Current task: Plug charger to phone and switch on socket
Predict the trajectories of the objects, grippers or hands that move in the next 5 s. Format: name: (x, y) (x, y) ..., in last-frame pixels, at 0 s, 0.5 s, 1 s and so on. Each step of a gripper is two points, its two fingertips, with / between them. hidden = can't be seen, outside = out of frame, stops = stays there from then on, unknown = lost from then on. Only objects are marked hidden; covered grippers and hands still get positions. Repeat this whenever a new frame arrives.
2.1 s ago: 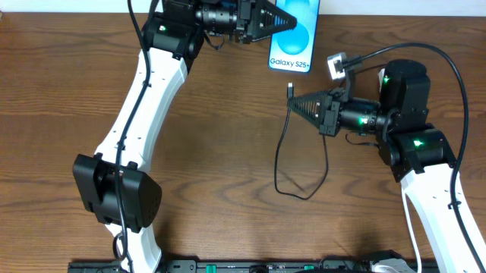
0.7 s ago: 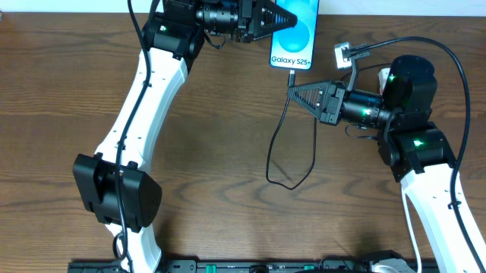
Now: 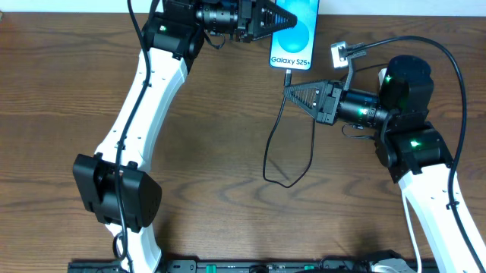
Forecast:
blue-screen Galaxy smartphone: (295, 32) (294, 32) (294, 31) (292, 29) (292, 32) (272, 62) (257, 104) (264, 113) (266, 116) (269, 120) (272, 124)
black charging cable: (313, 129) (313, 129) (313, 129) (313, 128) (313, 130) (312, 138) (314, 152) (323, 155) (327, 157) (330, 159) (333, 160)
robot's left gripper: (295, 20)/(295, 20) (295, 20)/(295, 20) (294, 20)/(295, 19) (292, 18)/(293, 17) (297, 21)/(297, 21) (260, 64)/(261, 64) (258, 109)/(259, 108) (266, 115)/(267, 115) (266, 115)/(267, 115) (259, 123)/(269, 122) (242, 126)/(267, 124)
robot's right gripper: (286, 90)/(286, 90) (286, 89)/(286, 89) (287, 87)/(287, 87) (287, 83)/(287, 83) (281, 78)/(295, 78) (289, 98)/(311, 107) (310, 124)/(343, 136) (310, 129)/(343, 141) (308, 131)/(341, 143) (308, 131)/(341, 143) (311, 139)/(345, 149)

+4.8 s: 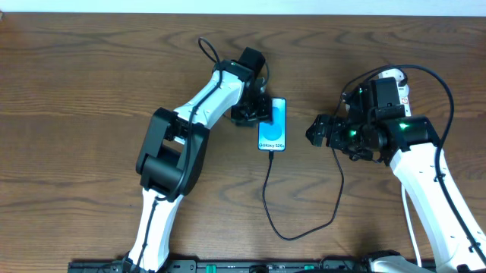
robot's left gripper: (252, 125)/(272, 123) (223, 107)/(252, 106) (209, 68)/(245, 68) stops
robot's right gripper: (308, 134)/(342, 144) (337, 129)/(373, 142) (406, 86)/(438, 109) (417, 96)/(444, 120) (412, 101)/(436, 126) (409, 99)/(432, 124) stops

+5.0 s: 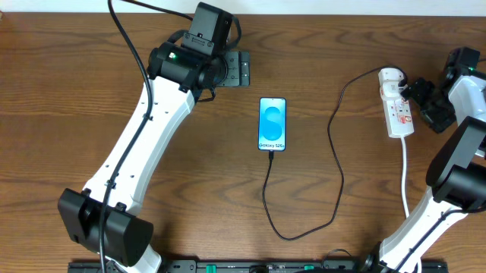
robot's right gripper: (406, 100)/(429, 125) (404, 102)/(427, 127) (424, 108)/(452, 138) (404, 115)/(441, 143) (378, 158)/(421, 172) (373, 169)/(415, 183) (374, 162)/(418, 172) (347, 159)/(390, 151) (330, 166)/(371, 151) (327, 163)/(366, 148) (334, 162)/(374, 151)

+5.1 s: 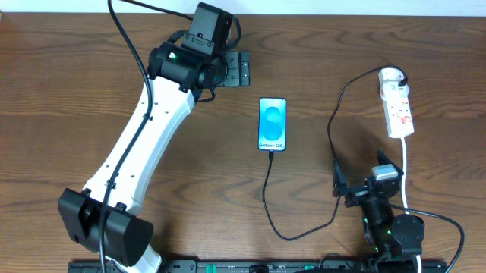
robot's left gripper: (208, 68)/(244, 68) (208, 68)/(244, 68) (208, 68)/(244, 68) (208, 68)/(244, 68) (208, 68)/(244, 68) (207, 68)/(243, 68) (195, 85)/(232, 85) (176, 101)/(212, 106) (159, 124)/(194, 128) (151, 142)/(189, 150) (150, 146)/(189, 155)
robot's right gripper: (336, 161)/(376, 152) (345, 157)/(386, 154) stops

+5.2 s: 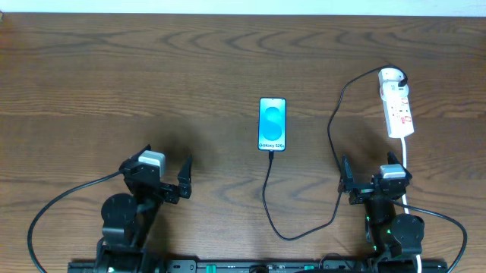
robot's left gripper: (150, 147)/(189, 156) (142, 148)/(182, 155) (131, 151)/(171, 154) stops

